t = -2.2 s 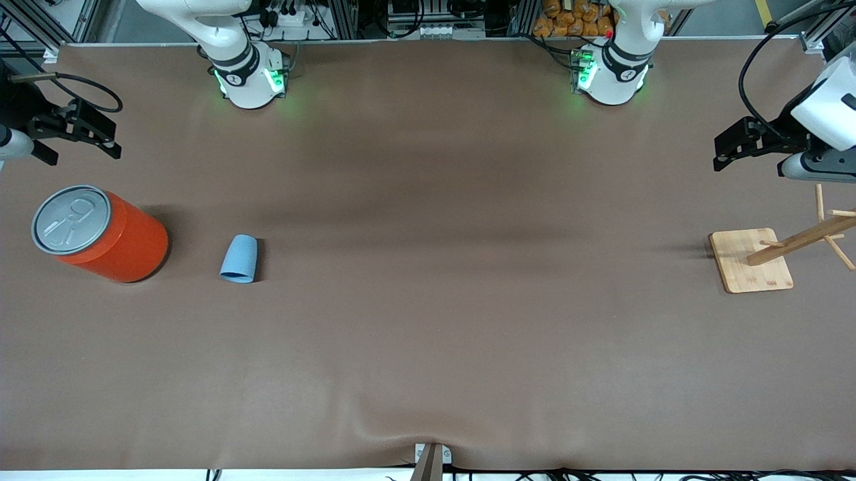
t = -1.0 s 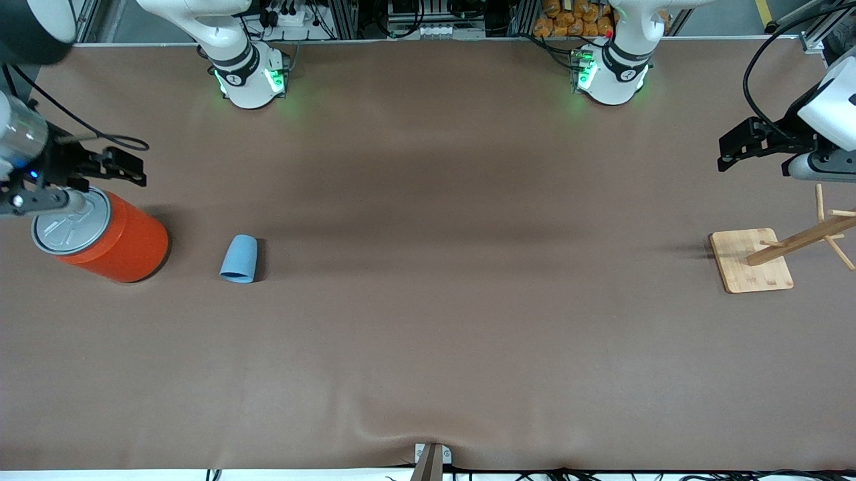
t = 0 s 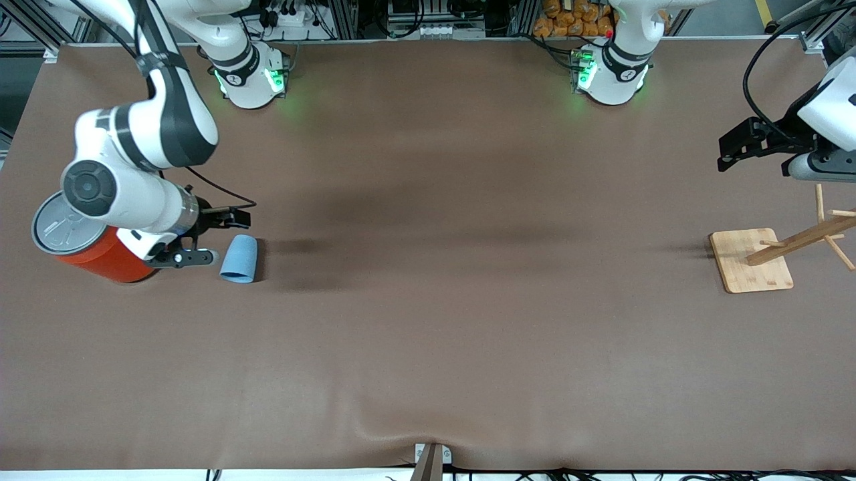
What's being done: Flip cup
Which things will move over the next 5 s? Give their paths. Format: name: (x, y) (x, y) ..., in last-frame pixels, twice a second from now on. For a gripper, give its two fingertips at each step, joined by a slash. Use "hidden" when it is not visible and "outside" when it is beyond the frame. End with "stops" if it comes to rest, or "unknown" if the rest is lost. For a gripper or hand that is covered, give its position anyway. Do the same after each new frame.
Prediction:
blue cup: (239, 259) (239, 259) (239, 259) (238, 258) (237, 256) (281, 259) (352, 265) (412, 263) (444, 245) (459, 241) (461, 242)
robot's right gripper: (203, 226)/(243, 224) (214, 239)/(250, 236) (213, 251)/(249, 248) (220, 261)/(251, 258) (220, 259)/(248, 255) (249, 268)/(280, 258) (323, 280)/(350, 257) (401, 273)/(412, 243) (454, 250)/(455, 223) (460, 254)/(460, 229) (463, 253)/(463, 224)

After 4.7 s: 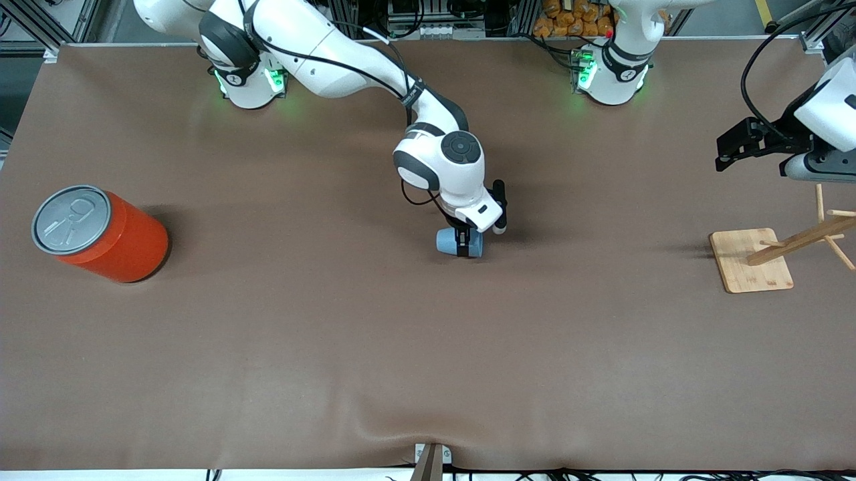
blue cup: (460, 242) (461, 242) (463, 242) (463, 240) (463, 239) (463, 239) (463, 239) (463, 239) (463, 239) (464, 238) (481, 234)
robot's left gripper: (719, 168)/(779, 171) (721, 179)/(776, 181) (697, 198)/(742, 200) (675, 223)/(710, 221) (648, 226)/(680, 219) (560, 236)/(593, 233) (516, 236)/(549, 234) (482, 245)/(512, 239) (464, 242)/(493, 235) (454, 243)/(477, 237) (472, 248)/(476, 247)
robot's right gripper: (462, 254)/(462, 228) (465, 253)/(464, 222) (464, 254)/(464, 223) (462, 253)/(462, 221) (433, 242)/(438, 206) (320, 293)/(344, 253) (204, 309)/(245, 271) (108, 260)/(163, 240) (83, 198)/(137, 205) (72, 158)/(122, 171) (65, 156)/(113, 167)

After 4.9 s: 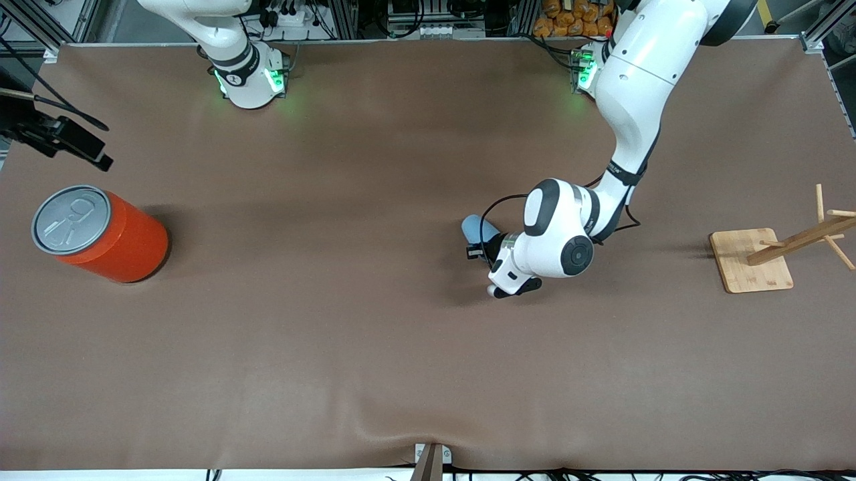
blue cup: (481, 234) hidden hidden hidden hidden (595, 278) stops
robot's left gripper: (469, 247)/(475, 246) (504, 266)/(506, 266) (599, 296)/(601, 296) (589, 290)/(591, 290) (585, 297)/(603, 291) (624, 286)/(666, 273) (687, 239)/(735, 233) (684, 196)/(737, 196) (699, 174)/(758, 179) (702, 156)/(762, 163) (701, 157)/(761, 161)

